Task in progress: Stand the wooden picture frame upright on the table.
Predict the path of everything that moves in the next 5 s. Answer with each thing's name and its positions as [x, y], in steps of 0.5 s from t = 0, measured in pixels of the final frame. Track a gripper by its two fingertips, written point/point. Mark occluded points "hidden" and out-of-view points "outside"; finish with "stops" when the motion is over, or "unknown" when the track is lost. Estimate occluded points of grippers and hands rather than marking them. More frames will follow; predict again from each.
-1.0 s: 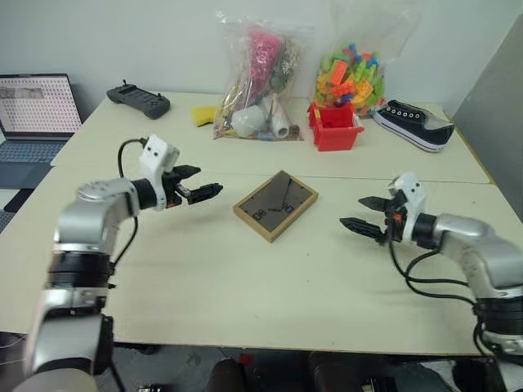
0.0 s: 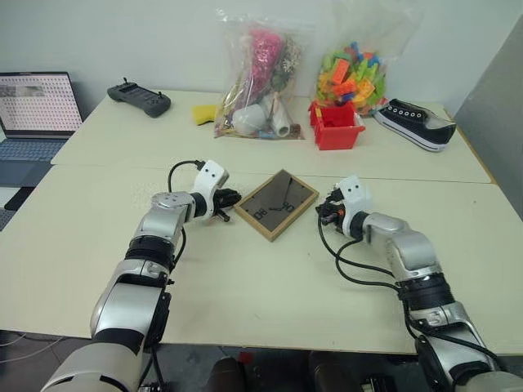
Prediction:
wooden picture frame: [276, 204] [276, 214] [276, 227] [272, 243] [271, 249] [269, 252] [263, 246] [268, 235] [271, 216] [274, 197] [281, 212]
left gripper: [240, 198]/[240, 195] [244, 214]/[244, 211] [246, 236]/[246, 233] [245, 258]/[245, 255] [247, 269]/[248, 266] [257, 275]/[262, 268] [265, 272]/[268, 265] [264, 265]/[268, 259] [268, 250]/[271, 244] [271, 234]/[275, 229] [268, 243]/[272, 238]
right gripper: [315, 210]/[317, 207] [309, 217]/[310, 214] [303, 230]/[303, 227] [303, 238]/[303, 235] [308, 238]/[308, 236] [298, 247]/[298, 244] [297, 247]/[297, 244] [303, 236]/[305, 231] [289, 224]/[296, 211] [276, 212]/[288, 191] [339, 198]/[350, 159]

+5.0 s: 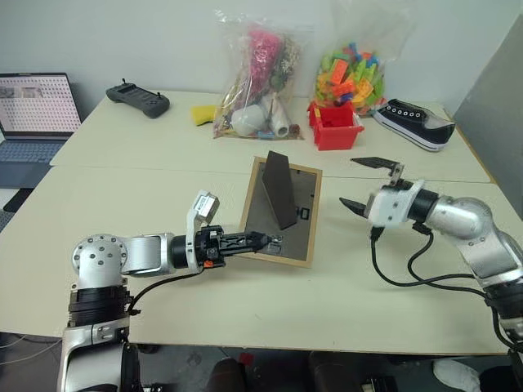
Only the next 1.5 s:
wooden picture frame: [281, 212] [289, 219] [293, 212] [293, 205]
left gripper: [268, 243]/[272, 238] [276, 249]/[281, 243] [261, 230]/[268, 220] [244, 216]/[252, 203]
right gripper: [339, 198]/[350, 159] [319, 204]/[306, 168] [320, 201]/[310, 175] [319, 197]/[312, 178]

